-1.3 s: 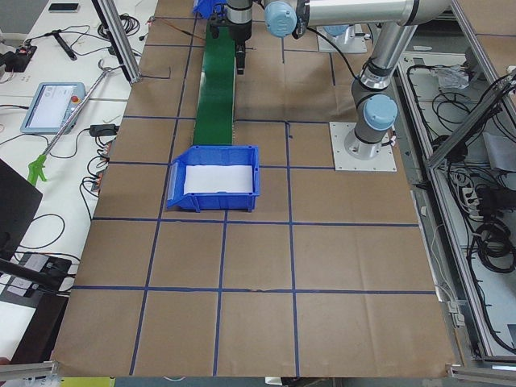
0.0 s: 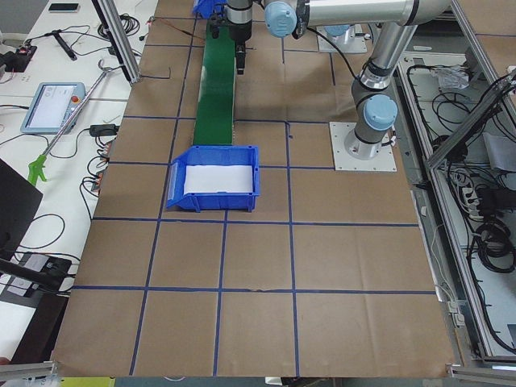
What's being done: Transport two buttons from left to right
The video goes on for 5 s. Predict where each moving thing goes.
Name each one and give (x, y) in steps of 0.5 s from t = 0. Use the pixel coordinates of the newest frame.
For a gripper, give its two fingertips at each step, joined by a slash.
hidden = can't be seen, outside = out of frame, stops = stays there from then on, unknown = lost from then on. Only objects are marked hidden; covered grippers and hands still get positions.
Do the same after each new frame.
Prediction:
robot's right gripper: (214, 2)/outside (214, 1)/outside outside outside outside outside outside outside stops

